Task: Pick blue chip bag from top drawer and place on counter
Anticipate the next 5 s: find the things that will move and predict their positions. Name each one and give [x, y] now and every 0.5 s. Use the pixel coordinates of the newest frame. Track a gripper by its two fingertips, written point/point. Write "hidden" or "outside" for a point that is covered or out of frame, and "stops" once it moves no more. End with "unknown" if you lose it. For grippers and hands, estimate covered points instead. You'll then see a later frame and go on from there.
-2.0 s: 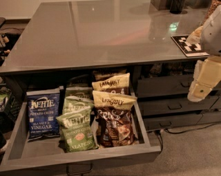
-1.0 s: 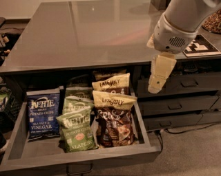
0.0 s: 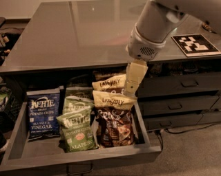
robot gripper: [128, 96]/[127, 54] [120, 98]/[120, 58] [108, 103]/[109, 65] [94, 106]/[96, 70] [84, 109]/[87, 75] [76, 112]/[79, 79] [68, 115]/[71, 83] [57, 120]/[62, 87] [57, 119]/[61, 86] [57, 117]/[61, 85] [56, 116]/[60, 84]

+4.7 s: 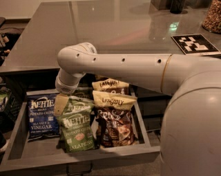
blue Kettle chip bag: [44, 114] [44, 114] [44, 114] [44, 114] [44, 114] [43, 116] [42, 121] [41, 124] [41, 124] [41, 124] [41, 120]
robot gripper: [57, 115]/[61, 84] [55, 116]/[59, 85] [52, 117]/[56, 85] [49, 118]/[53, 86] [47, 120]/[50, 86] [47, 118]/[50, 89] [47, 113]/[49, 97] [48, 108]/[48, 105] [48, 108]/[48, 106] [47, 108]/[48, 106] [46, 106]/[47, 103]

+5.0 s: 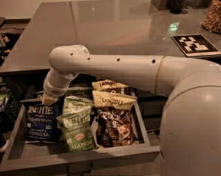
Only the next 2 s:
blue Kettle chip bag: [41, 120] [41, 112] [38, 106] [34, 99] [30, 90]
robot gripper: [46, 106]/[47, 103] [45, 102]/[46, 100] [42, 97]/[43, 95] [38, 90]/[39, 88] [32, 79]/[33, 77]

